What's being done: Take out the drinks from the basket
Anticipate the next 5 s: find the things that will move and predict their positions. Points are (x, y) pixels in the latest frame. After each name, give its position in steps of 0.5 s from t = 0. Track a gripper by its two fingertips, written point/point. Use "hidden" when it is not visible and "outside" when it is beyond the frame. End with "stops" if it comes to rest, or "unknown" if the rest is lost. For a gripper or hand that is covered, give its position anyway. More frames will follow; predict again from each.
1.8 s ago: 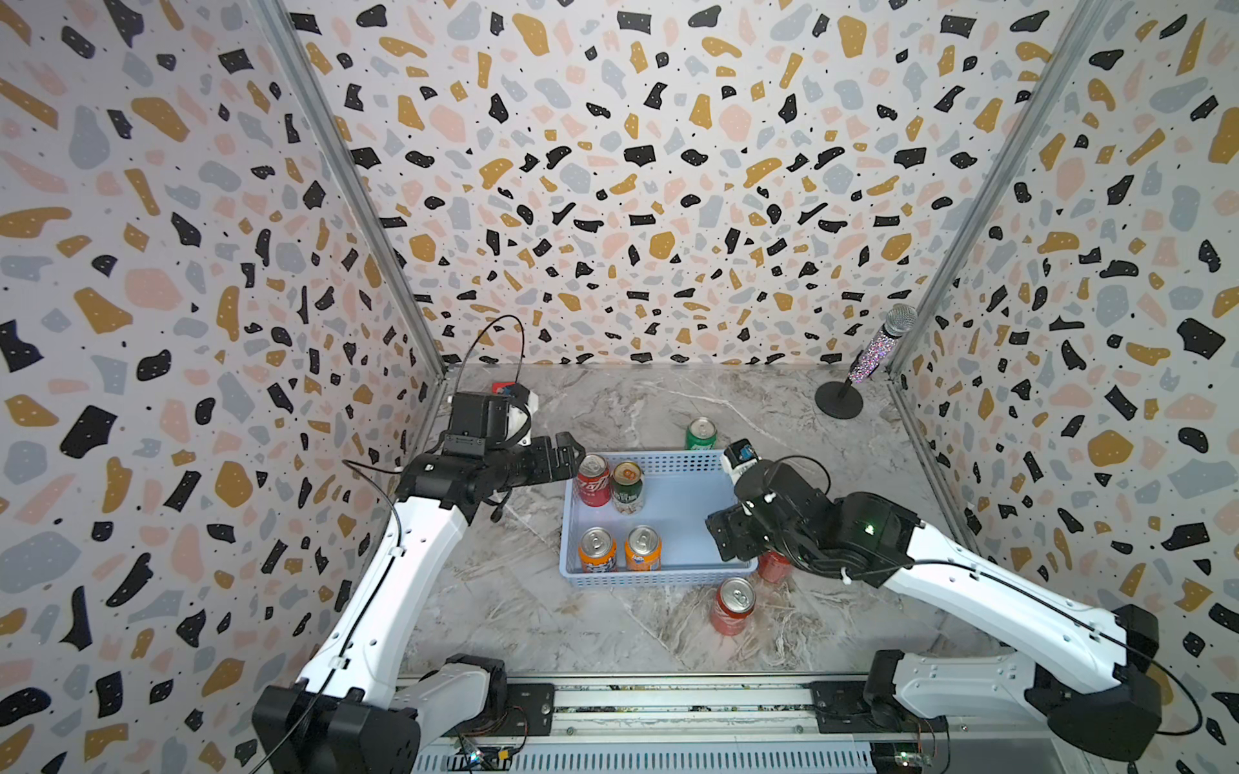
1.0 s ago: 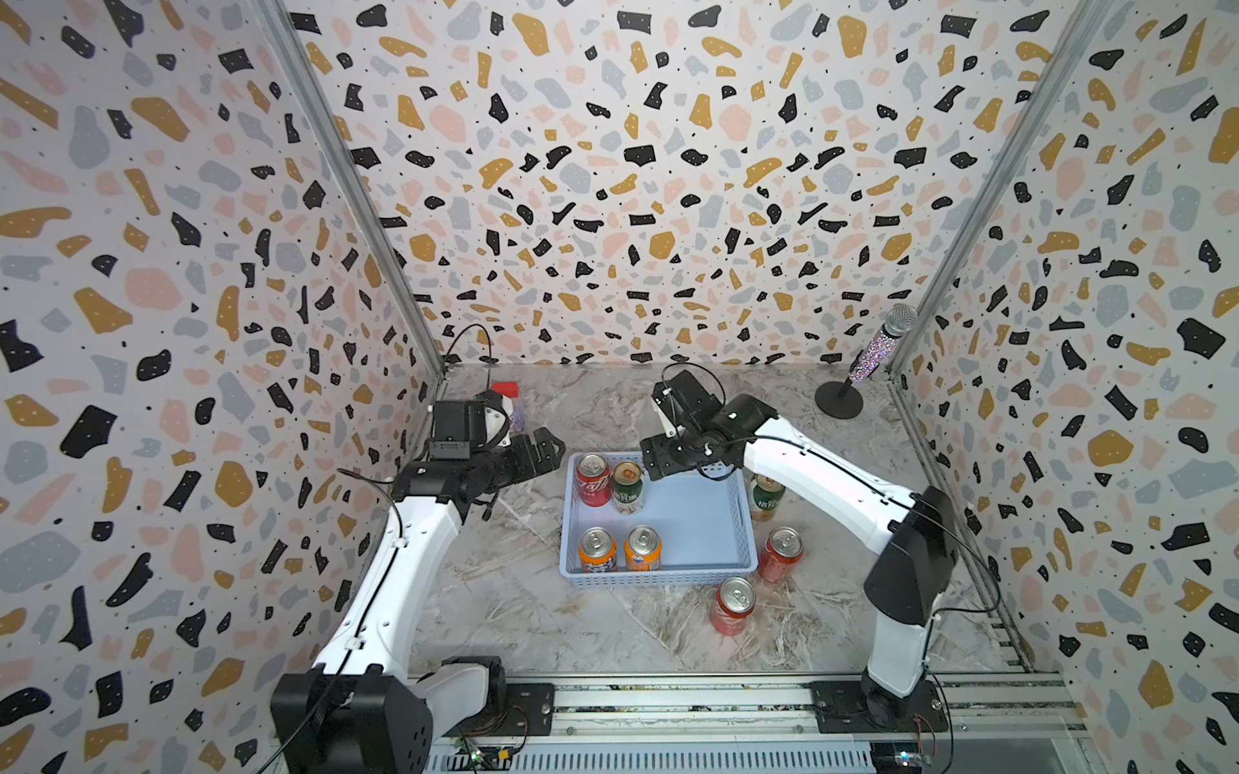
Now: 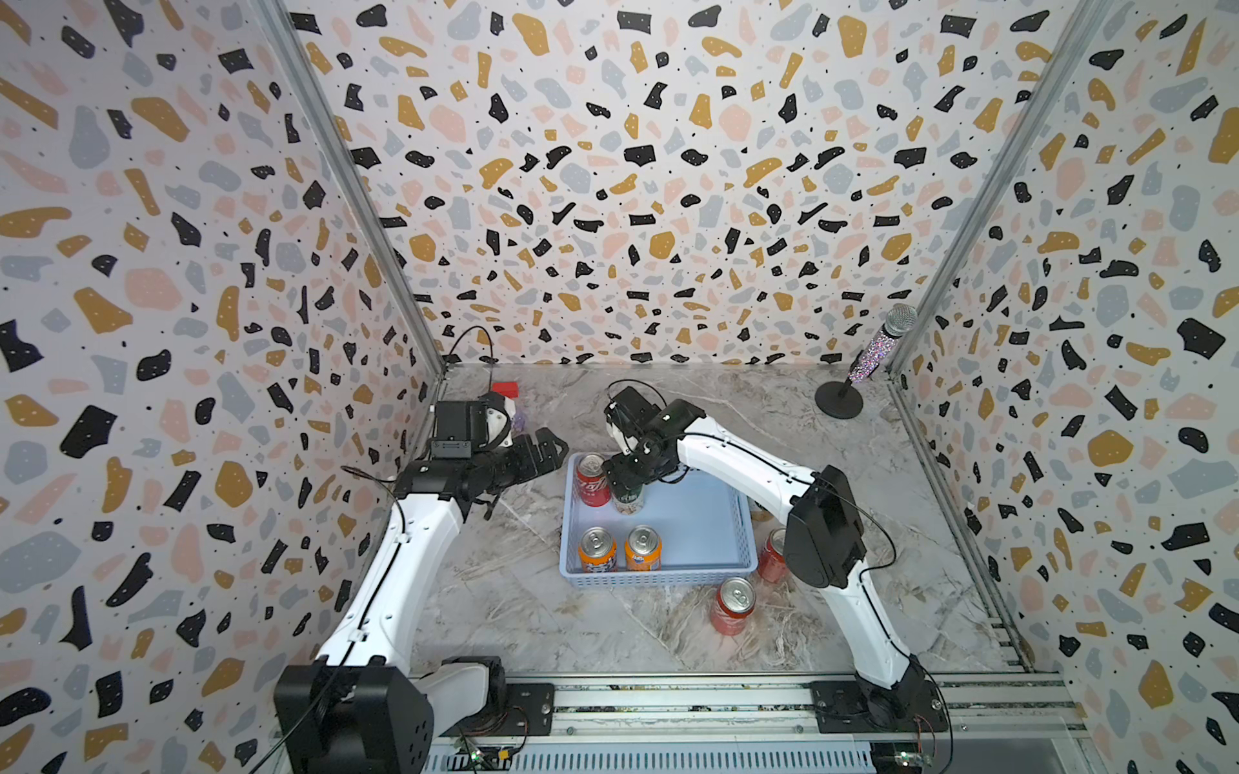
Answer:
green can with gold top: (627, 486) (627, 486) (629, 486) hidden hidden (658, 427) stops
left gripper: (565, 443)/(561, 461) (565, 443)/(561, 461) (565, 436)/(565, 454) (562, 403)/(581, 422) (564, 395)/(589, 413) stops
right gripper: (614, 478)/(641, 490) (614, 481)/(642, 490) (617, 475)/(645, 484) (626, 440)/(650, 455) (641, 407)/(666, 423) (643, 421)/(672, 431) (643, 430)/(672, 437) (643, 430)/(672, 438) (641, 431)/(673, 439) (639, 430)/(674, 439) (639, 419)/(670, 431)

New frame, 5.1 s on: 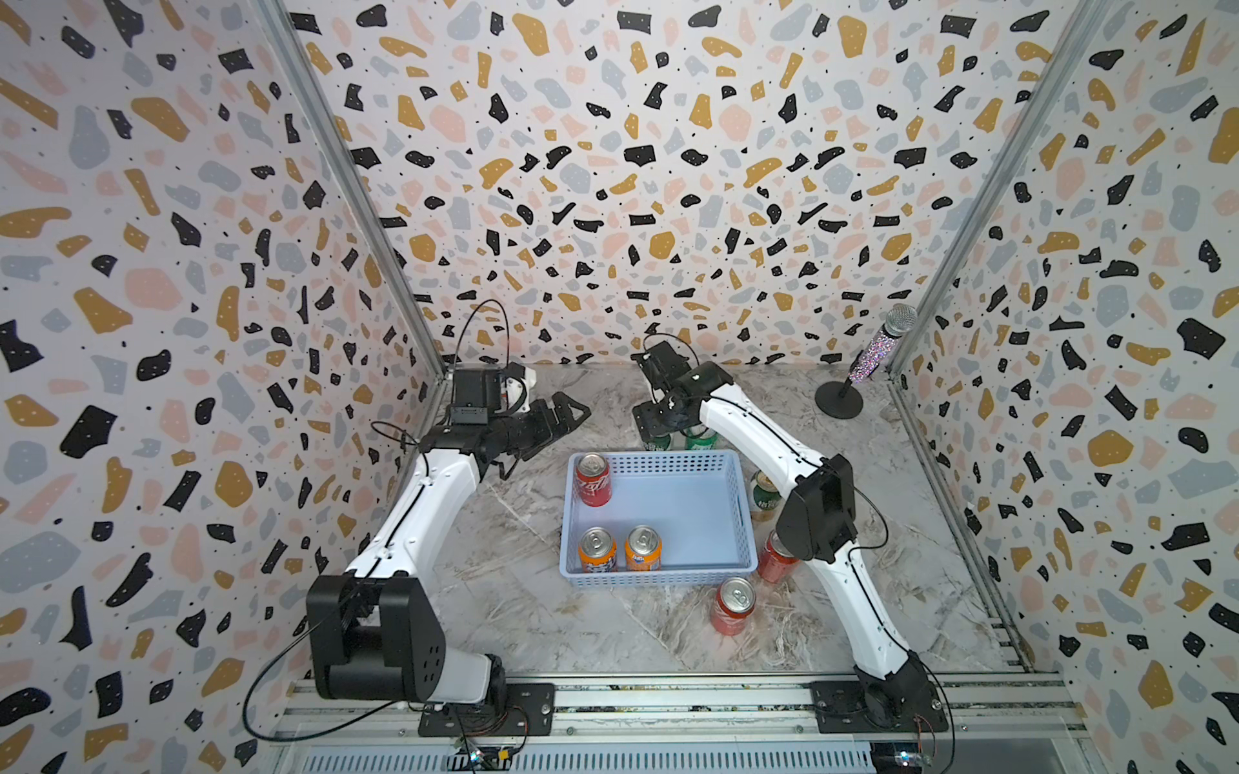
orange soda can: (643, 550) (643, 550) (643, 550) (643, 550) (643, 550) hidden hidden hidden (654, 530) (662, 566) (678, 598)
left gripper: (565, 395)/(591, 412) (561, 414)/(585, 432) (568, 466)/(567, 483) (567, 483)/(563, 501) (567, 484)/(563, 501) (567, 484)/(564, 501) (569, 484)/(565, 501) (570, 483)/(567, 501) (580, 480)/(578, 498) stops
right gripper: (639, 418)/(670, 430) (664, 410)/(679, 435) (654, 494)/(675, 518) (636, 529)/(659, 552) (626, 544)/(654, 564) (624, 550)/(653, 567) (626, 549)/(654, 565) (629, 545)/(656, 563) (642, 527)/(667, 550) (654, 569)/(682, 591) (667, 605)/(698, 625)

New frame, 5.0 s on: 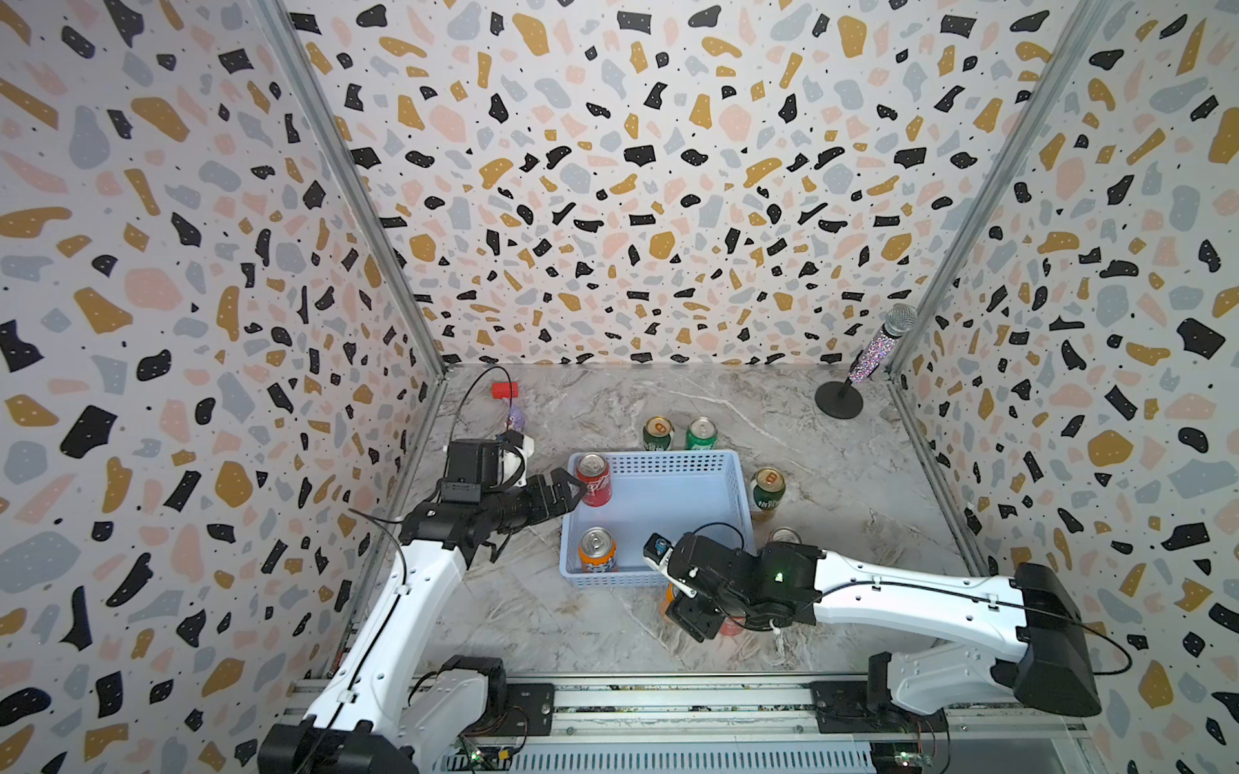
left gripper: (581, 482)/(577, 501) (581, 483)/(577, 501) (581, 484)/(577, 501) (581, 484)/(577, 501) (581, 484)/(577, 501) (579, 483)/(575, 500) (568, 475)/(563, 493) (562, 458)/(558, 476) (553, 457)/(548, 475) (545, 457)/(539, 474) (538, 457)/(532, 474)
right gripper: (668, 608)/(699, 627) (659, 617)/(690, 635) (656, 619)/(689, 637) (655, 618)/(689, 637) (652, 617)/(689, 637) (658, 604)/(688, 628) (656, 548)/(678, 577) (649, 484)/(665, 513) (627, 474)/(641, 503) (607, 466)/(620, 494) (591, 461)/(606, 488)

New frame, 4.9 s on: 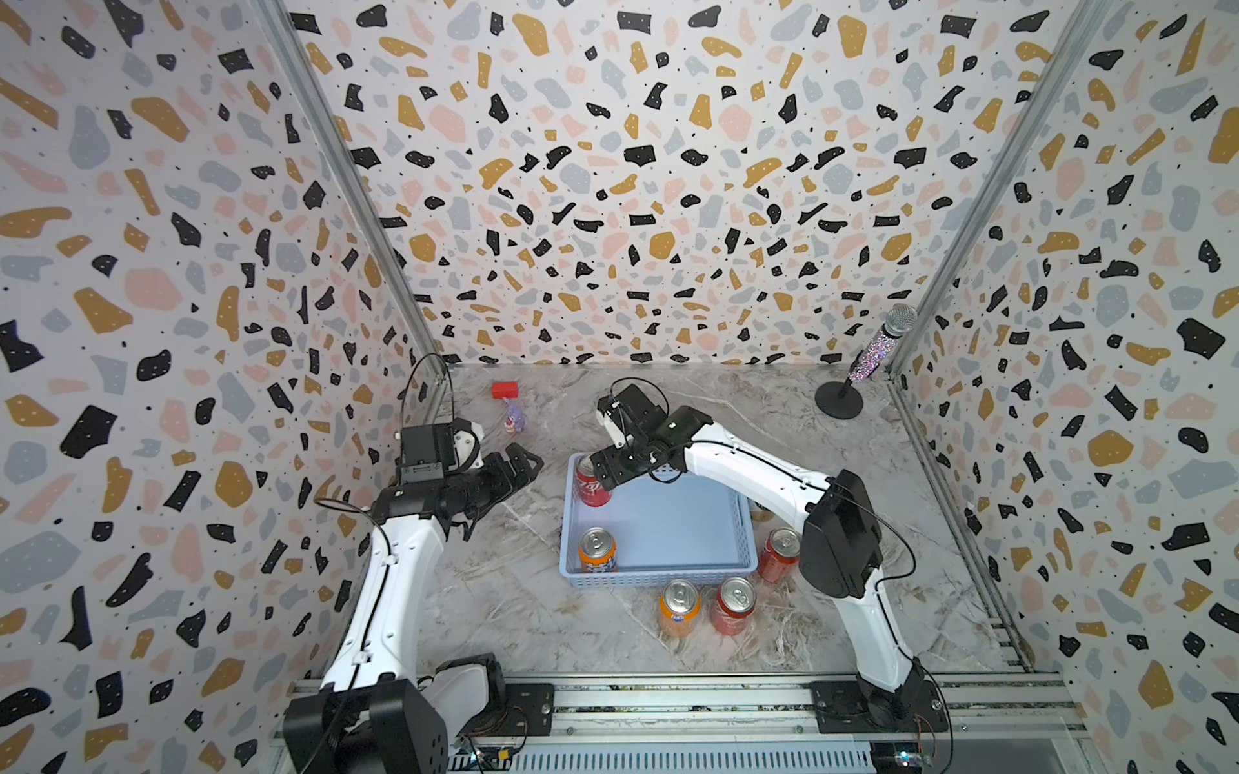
left gripper: (538, 457)/(532, 474) (538, 457)/(532, 474) (538, 457)/(532, 474) (538, 457)/(532, 474) (538, 453)/(532, 470) (535, 428)/(529, 445) (519, 407)/(540, 421) stops
right gripper: (592, 461)/(606, 488) (583, 467)/(605, 488) (577, 473)/(605, 488) (578, 475)/(607, 488) (583, 473)/(612, 485) (585, 460)/(612, 475) (585, 432)/(608, 450) (591, 430)/(620, 443) stops

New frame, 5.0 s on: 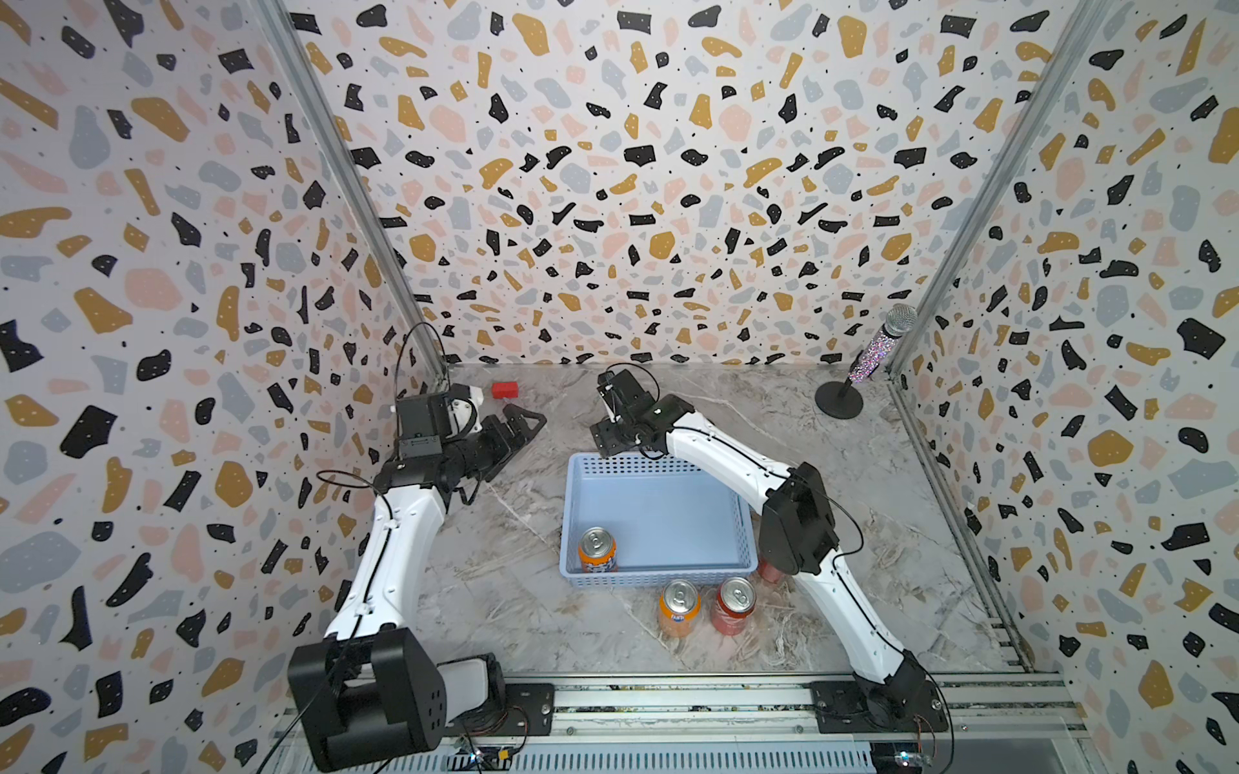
orange soda can: (596, 551) (596, 551) (596, 551) (591, 551) (590, 549) hidden hidden hidden (612, 598) hidden (614, 611)
left gripper: (519, 406)/(546, 420) (519, 410)/(544, 424) (515, 412)/(540, 428) (515, 412)/(540, 428) (515, 412)/(540, 428) (515, 412)/(540, 428) (515, 412)/(540, 428) (515, 413)/(540, 429) (513, 415)/(538, 431) (506, 421)/(528, 438) (492, 437)/(513, 460)
right gripper: (594, 433)/(623, 445) (602, 449)/(619, 476) (585, 517)/(606, 542) (576, 535)/(603, 556) (574, 537)/(602, 558) (574, 539)/(602, 559) (573, 546)/(602, 564) (586, 576)/(615, 595) (597, 607)/(627, 628) (594, 621)/(626, 641) (621, 568)/(649, 594)

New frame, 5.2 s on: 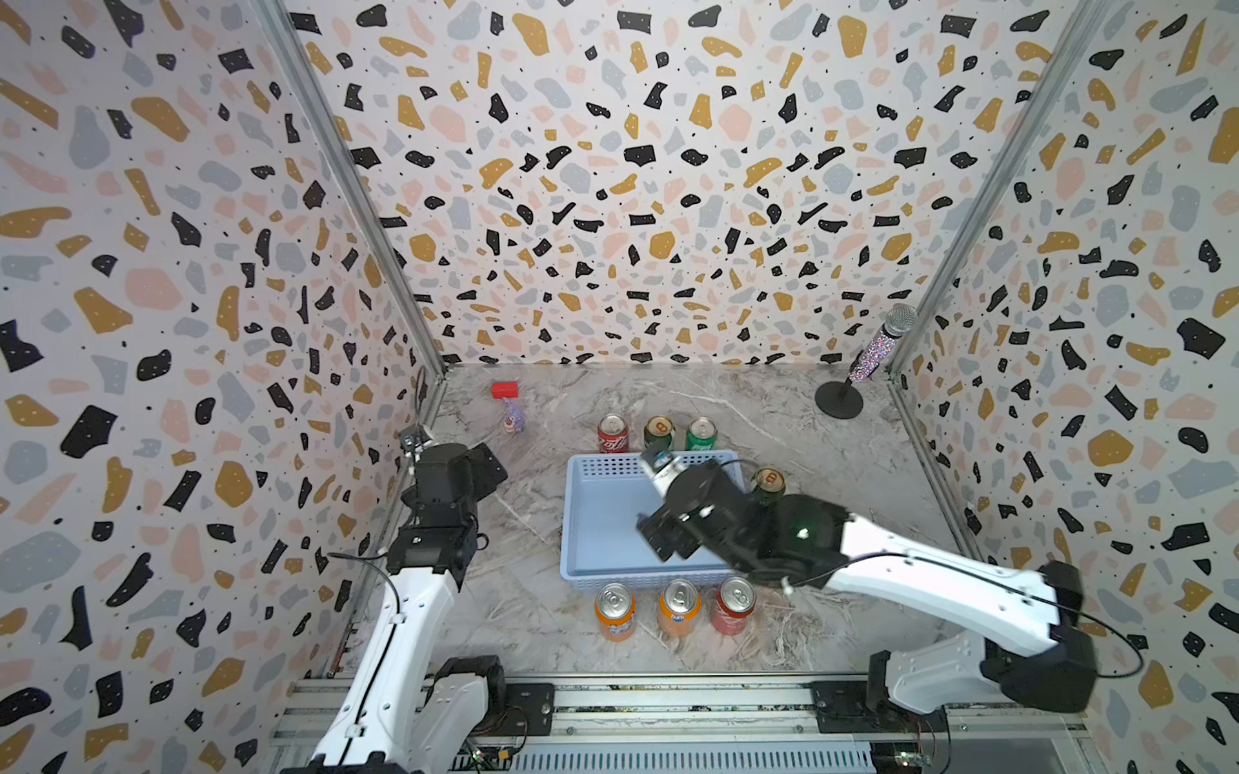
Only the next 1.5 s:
left gripper: (484, 445)/(505, 472) (482, 457)/(514, 474) (480, 470)/(522, 475) (478, 480)/(529, 476)
right gripper: (641, 528)/(664, 559) (706, 515)/(741, 535) (772, 502)/(818, 511) (825, 491)/(879, 491)

